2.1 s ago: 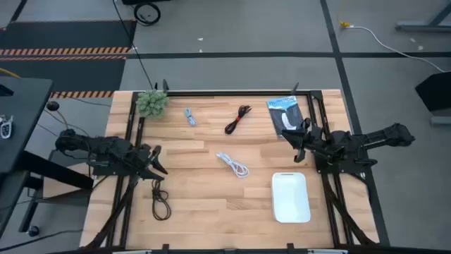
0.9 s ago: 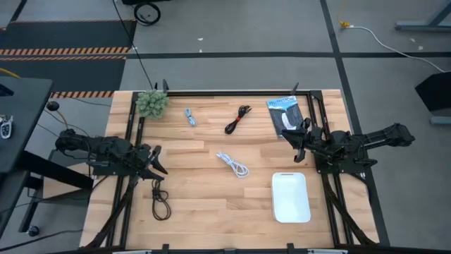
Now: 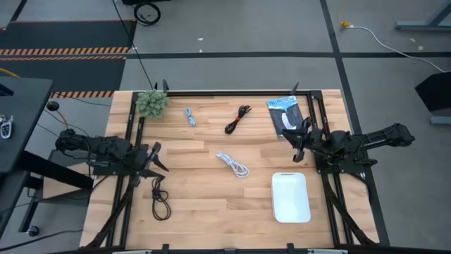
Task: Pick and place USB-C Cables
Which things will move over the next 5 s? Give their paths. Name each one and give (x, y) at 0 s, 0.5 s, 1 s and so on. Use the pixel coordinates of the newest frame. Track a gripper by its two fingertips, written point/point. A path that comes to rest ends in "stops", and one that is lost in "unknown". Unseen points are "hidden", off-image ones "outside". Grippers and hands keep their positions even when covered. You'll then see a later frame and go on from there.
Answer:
white coiled cable: (233, 165) (233, 165) (233, 165) (233, 165) (233, 165) (233, 165) (233, 165) (233, 165) (233, 163) (235, 158) (236, 154)
robot's right gripper: (281, 132)/(282, 129) (294, 114)/(295, 112) (281, 117)/(282, 115) (260, 130)/(260, 127) (245, 150)/(246, 147) (237, 163)/(239, 151) (232, 164)/(233, 151) (227, 168)/(229, 154) (231, 166)/(234, 155) (232, 159)/(233, 153) (232, 156)/(232, 152)

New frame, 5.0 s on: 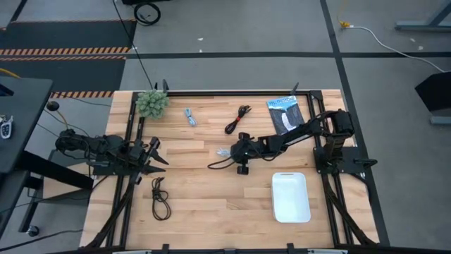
white coiled cable: (235, 155) (240, 159) (247, 171) (260, 182) (275, 191) (287, 193) hidden hidden (293, 200) stops
robot's right gripper: (232, 156)/(232, 152) (238, 163)/(238, 159) (245, 174)/(247, 170) (253, 186)/(256, 182) (271, 191)/(274, 189) (289, 193)/(293, 191) (290, 190)/(294, 189) (290, 198)/(297, 196) (284, 198)/(292, 196) (247, 163)/(252, 158) (230, 131)/(235, 126)

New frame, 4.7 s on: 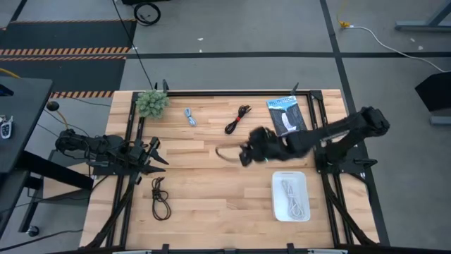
black cable with red tie: (237, 119) (237, 119) (237, 119) (237, 119) (237, 119) (238, 121) (241, 124) (243, 131) (248, 152) (252, 174) (273, 186)
robot's right gripper: (241, 146)/(246, 142) (224, 124)/(229, 120) (226, 118)/(229, 112) (232, 119)/(233, 110) (234, 120)/(233, 111) (241, 124)/(238, 116) (239, 124)/(238, 121) (245, 136)/(244, 132) (248, 157)/(248, 153) (250, 170)/(251, 166) (271, 188)/(273, 185)

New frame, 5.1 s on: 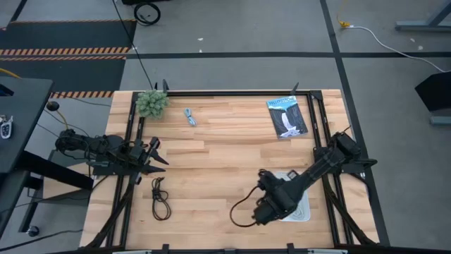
black cable with red tie: (278, 188) (293, 196) hidden (295, 198) stops
robot's left gripper: (169, 165)/(166, 171) (169, 165)/(166, 171) (169, 165)/(166, 171) (169, 165)/(166, 171) (169, 165)/(166, 171) (169, 165)/(166, 171) (169, 165)/(166, 171) (169, 165)/(166, 171) (170, 159)/(167, 164) (177, 175)/(175, 179) (170, 183)/(168, 188)
robot's right gripper: (275, 190)/(278, 187) (293, 195)/(297, 193) (289, 196)/(293, 194) (293, 197)/(298, 195) (294, 200)/(303, 197) (266, 185)/(275, 180) (233, 164)/(238, 155) (217, 149)/(221, 139) (224, 146)/(227, 136) (241, 128)/(245, 118) (241, 128)/(245, 117)

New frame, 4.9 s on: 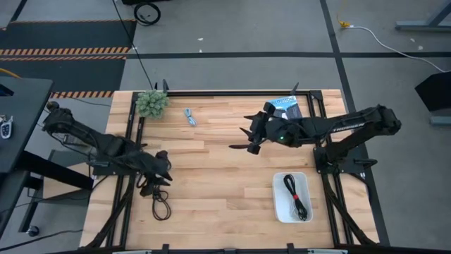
loosely coiled black cable: (161, 200) (161, 200) (161, 200) (160, 199) (170, 197) (205, 189) (245, 185) (270, 198) (287, 203) (292, 205) (293, 205)
robot's left gripper: (171, 181)/(170, 186) (164, 191)/(162, 196) (162, 188)/(153, 197) (160, 186)/(150, 191) (163, 191)/(157, 195) (204, 178)/(201, 183) (248, 177)/(246, 183) (270, 187)/(267, 191) (286, 190)/(282, 194) (291, 197)/(287, 202) (289, 194)/(283, 201)
robot's right gripper: (240, 128)/(245, 117) (243, 138)/(247, 127) (244, 140)/(248, 129) (244, 141)/(247, 130) (245, 141)/(248, 131) (254, 149)/(257, 139) (269, 154)/(273, 144) (272, 153)/(277, 143) (277, 152)/(282, 142) stops

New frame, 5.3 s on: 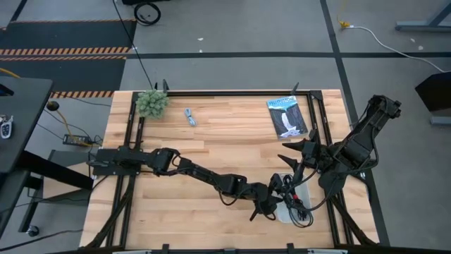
robot's left gripper: (289, 191)/(283, 199) (287, 189)/(283, 196) (262, 192)/(262, 192) (242, 180)/(242, 180) (220, 154)/(220, 154) (202, 128)/(201, 129) (186, 105)/(192, 110) (184, 110)/(192, 114) (187, 114)/(194, 118) (193, 112)/(195, 117) (192, 112)/(191, 118)
robot's right gripper: (278, 155)/(282, 144) (277, 160)/(281, 150) (277, 162)/(281, 151) (279, 165)/(282, 154) (279, 165)/(282, 154) (279, 162)/(282, 151) stops

